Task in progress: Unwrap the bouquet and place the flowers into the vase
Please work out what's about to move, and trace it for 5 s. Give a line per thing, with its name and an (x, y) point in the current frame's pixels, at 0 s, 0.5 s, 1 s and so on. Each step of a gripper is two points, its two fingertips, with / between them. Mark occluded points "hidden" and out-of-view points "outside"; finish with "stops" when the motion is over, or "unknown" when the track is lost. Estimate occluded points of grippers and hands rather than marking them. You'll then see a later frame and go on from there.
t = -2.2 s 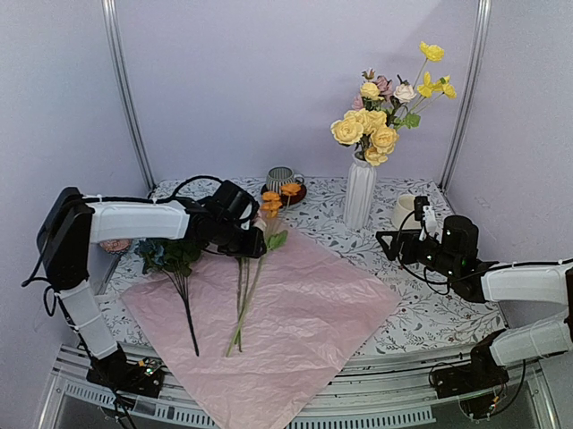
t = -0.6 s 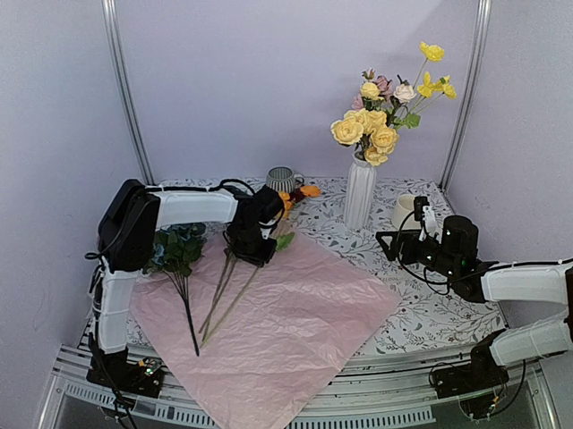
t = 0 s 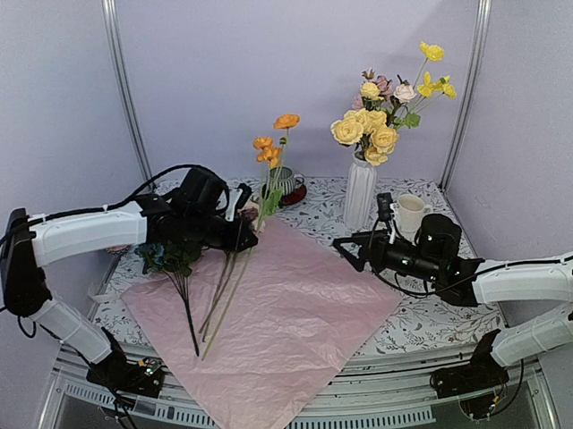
orange poppy stem: (258, 214) (258, 189) (257, 175) (293, 157) (434, 77) (379, 21) (345, 10) (337, 12) (339, 19) (347, 12) (350, 12)
robot's left gripper: (255, 241)/(256, 242) (258, 243)/(258, 244) (259, 246)/(259, 247) (253, 235)/(255, 257) (237, 225)/(244, 249) (241, 228)/(250, 251) (242, 229)/(252, 252) (243, 231)/(254, 253) stops
robot's right gripper: (335, 242)/(352, 237) (268, 247)/(279, 237) (254, 233)/(261, 225) (278, 224)/(279, 223) (427, 119)/(428, 119) (388, 22)/(390, 22) (299, 26)/(301, 26) (331, 42)/(332, 41) (341, 52)/(343, 52) (346, 48)/(347, 48) (356, 35)/(357, 35)

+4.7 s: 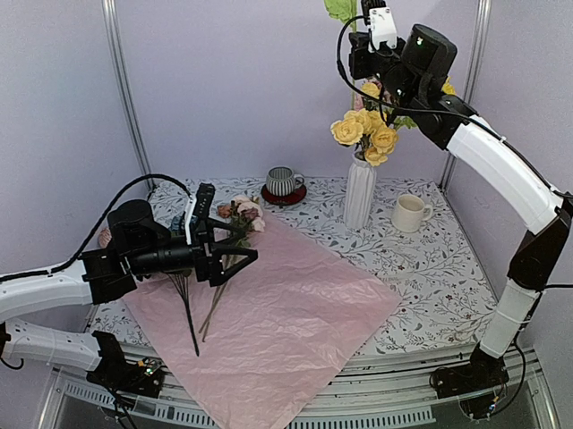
orange poppy stem: (351, 4) (350, 19) (348, 39) (341, 84) (338, 103) stops
mauve and white rose stem: (230, 250) (230, 250) (230, 250) (230, 250) (230, 250) (230, 250) (230, 250) (230, 250) (230, 250) (226, 245) (212, 220)
robot's left gripper: (245, 233)/(257, 255) (246, 234)/(258, 255) (246, 234)/(258, 255) (248, 235)/(259, 256) (247, 235)/(261, 255) (228, 237)/(247, 245) (213, 252)/(224, 254) (218, 262)/(227, 263) (217, 265)/(226, 267) (222, 267)/(223, 268) (207, 234)/(208, 234)
robot's right gripper: (352, 36)/(353, 36) (358, 39)/(359, 38) (351, 67)/(353, 67) (349, 75)/(368, 74) (338, 80)/(361, 77) (314, 69)/(338, 58) (296, 207)/(307, 182) (298, 271)/(309, 248) (296, 273)/(307, 250) stops

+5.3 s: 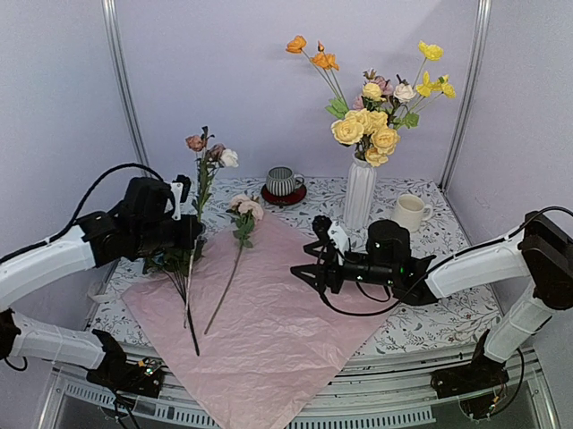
mauve and white rose stem: (201, 204) (223, 183) (231, 183) (231, 183) (233, 185) (299, 169) (384, 146) (436, 119) (425, 85) (322, 60) (273, 53)
robot's left gripper: (199, 228)/(200, 228) (220, 233)/(220, 234) (227, 246)/(227, 247) (228, 247)/(228, 248) (231, 248)/(231, 249) (231, 244)/(232, 256) (219, 227)/(227, 255) (218, 227)/(233, 250) (216, 229)/(233, 251) (221, 233)/(238, 255) (215, 228)/(232, 251)
robot's right gripper: (292, 270)/(304, 250) (247, 247)/(257, 228) (222, 240)/(229, 228) (222, 242)/(224, 236) (221, 240)/(224, 231) (223, 232)/(224, 231) (326, 214)/(327, 213) (433, 138)/(434, 138) (406, 122)/(407, 121) (302, 88)/(303, 87) (283, 73)/(284, 73)

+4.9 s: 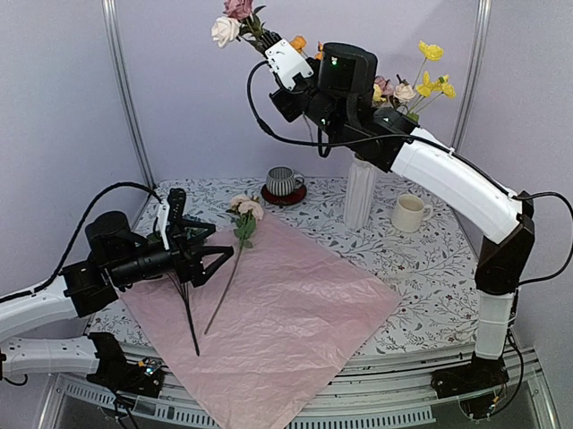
mauve and white rose stem: (267, 52) (316, 58) (328, 59) (331, 64) (342, 91) (353, 117) (352, 127) stops
robot's left gripper: (215, 228)/(232, 251) (216, 229)/(233, 251) (216, 230)/(233, 252) (217, 230)/(234, 252) (218, 231)/(236, 253) (218, 232)/(236, 254) (220, 234)/(239, 255) (226, 248)/(248, 257) (224, 255)/(243, 259) (227, 266)/(237, 268) (226, 255)/(227, 255)
robot's right gripper: (280, 73)/(281, 72) (326, 75)/(327, 74) (338, 77)/(339, 77) (341, 76)/(342, 76) (343, 75)/(344, 75) (345, 93)/(358, 89) (336, 96)/(354, 89) (309, 78)/(331, 65) (292, 187)/(309, 166) (300, 242)/(314, 221) (303, 231)/(319, 216)

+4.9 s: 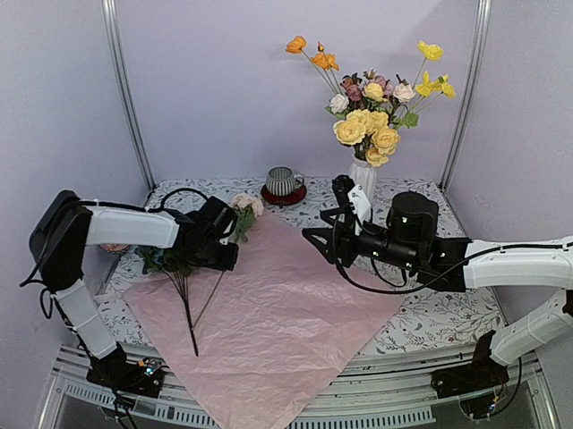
pale pink peony stem: (232, 246) (235, 192) (249, 174) (268, 170) (337, 140) (404, 110) (471, 80) (475, 81) (472, 82) (450, 84) (430, 87)
robot's left gripper: (228, 262)/(229, 262) (230, 239)/(230, 240) (234, 252)/(234, 252) (239, 261)/(239, 262) (233, 242)/(236, 273) (233, 242)/(239, 273) (229, 240)/(240, 266) stops
robot's right gripper: (303, 232)/(319, 216) (272, 242)/(286, 231) (241, 240)/(250, 229) (235, 235)/(237, 232) (299, 209)/(300, 208) (440, 126)/(441, 126) (442, 105)/(443, 105) (443, 94)/(444, 94) (436, 99)/(436, 99) (422, 103)/(423, 103) (404, 111)/(405, 111)

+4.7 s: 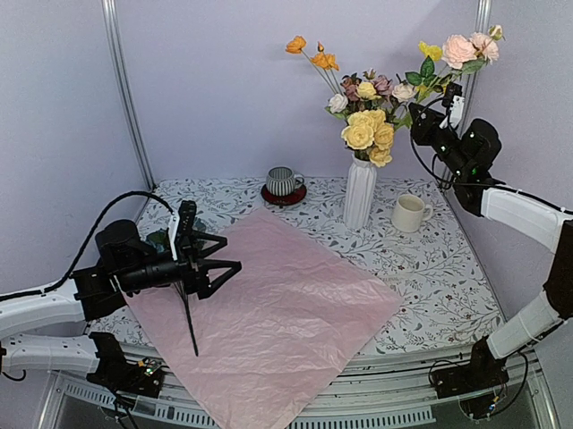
pale pink peony stem: (437, 83) (424, 90) (416, 100) (410, 110) (406, 116) stops
blue flower bunch with dark leaves: (176, 265) (176, 265) (176, 265) (176, 265) (176, 265) (176, 265) (176, 265) (176, 265) (173, 257) (171, 248) (197, 193)
robot's left gripper: (227, 242)/(240, 266) (228, 242)/(242, 266) (230, 242)/(243, 266) (230, 243)/(244, 267) (229, 242)/(244, 265) (185, 257)/(213, 257) (168, 279)/(191, 269) (172, 295)/(192, 285) (180, 297)/(194, 290) (182, 281)/(183, 280) (198, 239)/(199, 239)
robot's right gripper: (412, 105)/(413, 106) (399, 114)/(400, 114) (393, 125)/(394, 125) (385, 143)/(388, 143) (391, 147)/(401, 146) (394, 160)/(403, 157) (365, 202)/(373, 196) (357, 227)/(365, 219) (356, 230)/(364, 221) (355, 231)/(363, 222) (299, 234)/(305, 223)

